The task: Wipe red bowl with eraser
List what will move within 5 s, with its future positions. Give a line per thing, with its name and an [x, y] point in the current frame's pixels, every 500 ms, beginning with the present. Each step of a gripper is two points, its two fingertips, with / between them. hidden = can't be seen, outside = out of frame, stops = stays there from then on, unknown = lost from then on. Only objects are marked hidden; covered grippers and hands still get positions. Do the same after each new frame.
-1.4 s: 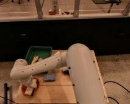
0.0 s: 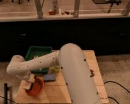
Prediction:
red bowl: [34, 87] [31, 85] [29, 87] [28, 89] [28, 90] stops
beige and black eraser: [30, 84] [30, 89] [36, 88] [35, 84] [29, 86] [28, 89] [30, 91] [31, 87] [28, 88] [27, 89] [27, 89]
robot's right gripper: [29, 83]/[28, 83] [30, 89]/[29, 89] [37, 87]/[36, 87] [36, 82]/[35, 82] [28, 84]/[27, 84] [25, 91]/[23, 91] [30, 90]/[29, 90] [32, 87]/[31, 87] [27, 88]/[26, 88] [26, 88]/[25, 88] [26, 88]/[25, 88]

